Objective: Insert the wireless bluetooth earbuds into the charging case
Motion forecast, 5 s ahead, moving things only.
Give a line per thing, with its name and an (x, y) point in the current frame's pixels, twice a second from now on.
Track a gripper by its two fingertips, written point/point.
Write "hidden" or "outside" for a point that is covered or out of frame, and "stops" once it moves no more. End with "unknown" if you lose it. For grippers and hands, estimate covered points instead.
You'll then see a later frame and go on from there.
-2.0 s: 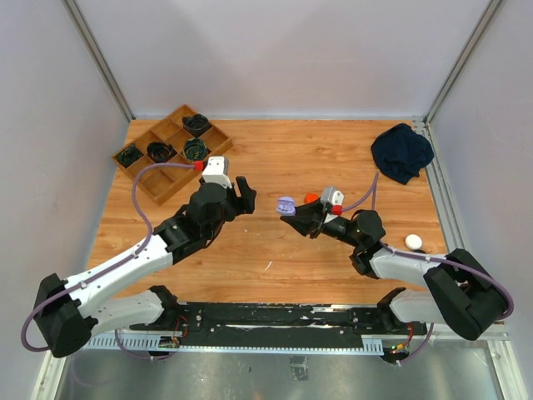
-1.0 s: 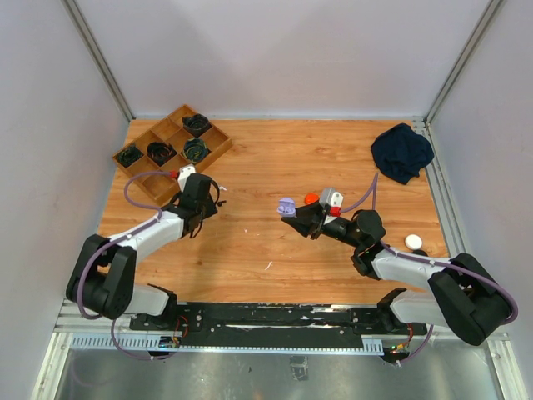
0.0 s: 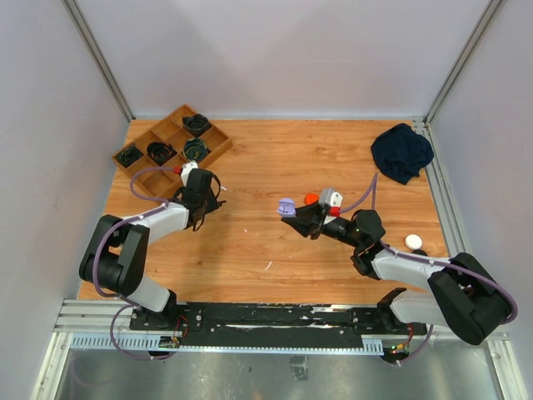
purple charging case: (286, 208) (286, 208) (286, 208) (286, 208) (287, 208) (288, 208) (290, 208) (293, 209) (297, 212) stops
purple earbud: hidden hidden hidden hidden hidden (222, 225) hidden (242, 235) stops
robot's left gripper: (204, 205)/(213, 201) (206, 205)/(213, 203) (209, 204)/(212, 203) (216, 217)/(220, 216) (220, 224)/(224, 224) (217, 221)/(221, 222) (225, 214)/(229, 214) (239, 229)/(243, 230) (234, 232)/(247, 237) (234, 229)/(252, 229) (239, 231)/(248, 230)
robot's right gripper: (282, 217)/(285, 211) (282, 217)/(285, 211) (282, 217)/(285, 211) (282, 217)/(285, 211) (283, 216)/(285, 210) (284, 216)/(286, 211) (286, 216)/(288, 210) (289, 219)/(292, 213) (294, 221)/(297, 215) stops

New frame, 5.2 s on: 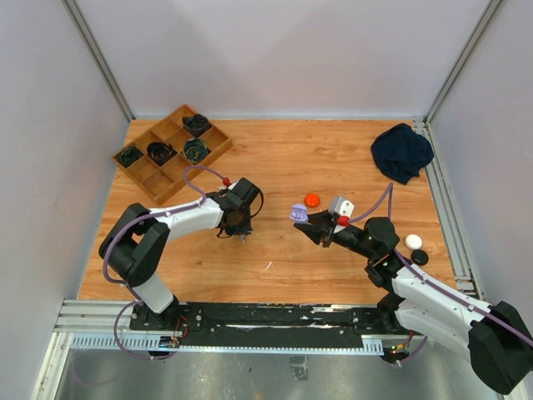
purple charging case: (299, 213) (299, 213) (299, 214) (298, 214) (296, 214) (293, 210) (291, 205) (291, 201) stops
purple earbud: (242, 238) (242, 238) (242, 239) (241, 238) (240, 237) hidden hidden (286, 197) (289, 197) stops
robot's left gripper: (240, 232)/(247, 232) (238, 233)/(244, 233) (238, 234)/(244, 234) (239, 234)/(243, 234) (239, 220)/(243, 220) (249, 191)/(252, 192) (263, 187)/(267, 188) (281, 192)/(285, 195) (290, 197)/(293, 200) stops
robot's right gripper: (295, 222)/(298, 217) (295, 222)/(298, 217) (295, 222)/(298, 217) (295, 223)/(298, 217) (293, 223)/(296, 217) (289, 217)/(291, 211) (286, 212)/(288, 207) stops

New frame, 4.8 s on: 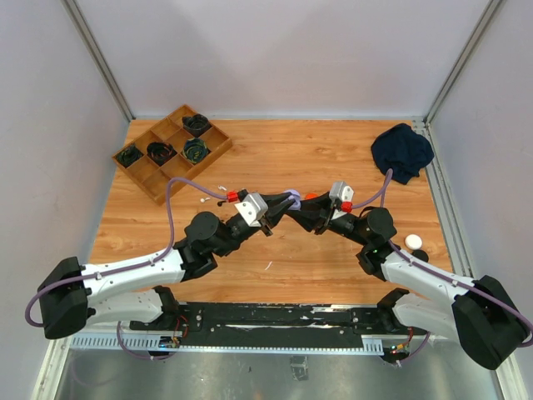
purple earbud: (292, 198) (293, 201) (292, 204) (291, 204) (289, 204) (288, 204) (288, 204) stops
robot's left gripper: (292, 195)/(295, 198) (292, 197)/(295, 201) (291, 200)/(295, 205) (289, 202)/(297, 212) (282, 205)/(294, 222) (281, 210)/(292, 231) (284, 209)/(295, 231) (289, 209)/(298, 231) (295, 211)/(304, 233) (295, 203)/(306, 224) (271, 192)/(286, 210)

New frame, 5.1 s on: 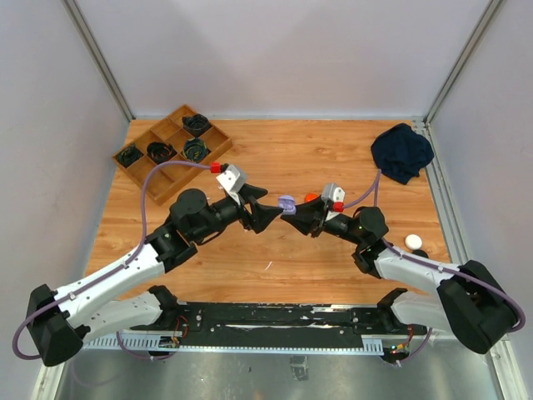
purple charging case: (286, 205) (284, 206) (282, 208) (280, 211) (283, 216) (305, 206) (327, 197) hidden hidden hidden (326, 201)
robot's left gripper: (268, 192)/(282, 208) (271, 199)/(281, 209) (279, 207)/(286, 214) (278, 206)/(283, 213) (271, 201)/(277, 211) (229, 186)/(251, 193) (202, 190)/(231, 197) (199, 190)/(228, 197) (198, 190)/(227, 197) (191, 189)/(221, 195) (185, 189)/(216, 193)
robot's right gripper: (282, 214)/(284, 208) (277, 216)/(279, 210) (276, 218)/(277, 212) (275, 220)/(276, 214) (276, 225)/(278, 220) (303, 213)/(307, 211) (325, 204)/(329, 204) (320, 208)/(326, 210) (325, 207)/(341, 210) (375, 204)/(402, 210) (406, 222)/(433, 236)

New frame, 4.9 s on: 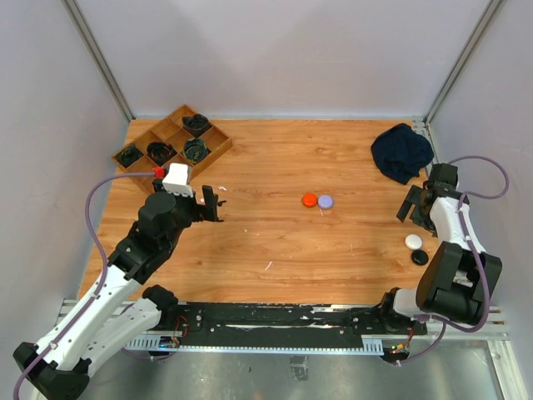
white charging case: (413, 242) (411, 241) (404, 238) (396, 236) (354, 232) (332, 233) (326, 237) (325, 237) (323, 239) (322, 239) hidden
robot's left gripper: (185, 189)/(216, 194) (184, 190)/(215, 194) (183, 189)/(215, 193) (183, 189)/(214, 193) (182, 189)/(213, 192) (183, 190)/(214, 193) (184, 190)/(215, 194) (184, 191)/(215, 194) (185, 191)/(216, 195) (191, 193)/(220, 196) (206, 195)/(232, 196)
robot's right gripper: (405, 221)/(433, 234) (398, 232)/(422, 244) (394, 236)/(413, 245) (387, 235)/(401, 241) (347, 228)/(361, 229) (320, 239)/(335, 237) (315, 240)/(335, 234) (313, 240)/(329, 230) (316, 248)/(329, 239) (316, 247)/(327, 239) (308, 237)/(319, 228)

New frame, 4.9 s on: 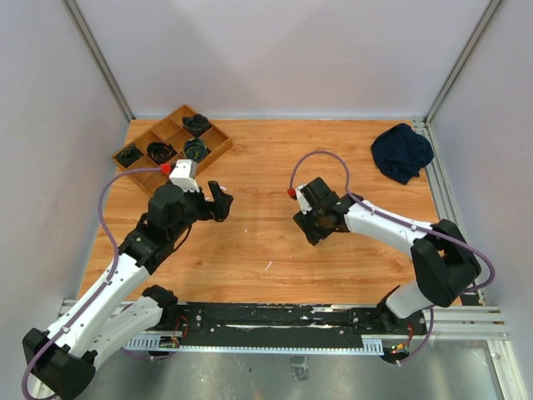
white charging case: hidden hidden hidden (278, 200) (276, 204) (274, 206) (273, 210) (275, 215) stops
robot's left gripper: (204, 194)/(231, 195) (227, 196)/(249, 197) (249, 198)/(265, 200) (263, 201)/(276, 204) (272, 201)/(278, 203) (273, 202)/(277, 204) (273, 206)/(276, 211) (276, 215)/(277, 221) (276, 211)/(276, 218) stops
robot's right gripper: (310, 240)/(321, 231) (290, 218)/(301, 207) (277, 211)/(286, 199) (272, 210)/(280, 198) (269, 214)/(277, 201) (269, 219)/(280, 201) (280, 220)/(288, 198) (278, 229)/(280, 209) (276, 225)/(276, 212) stops

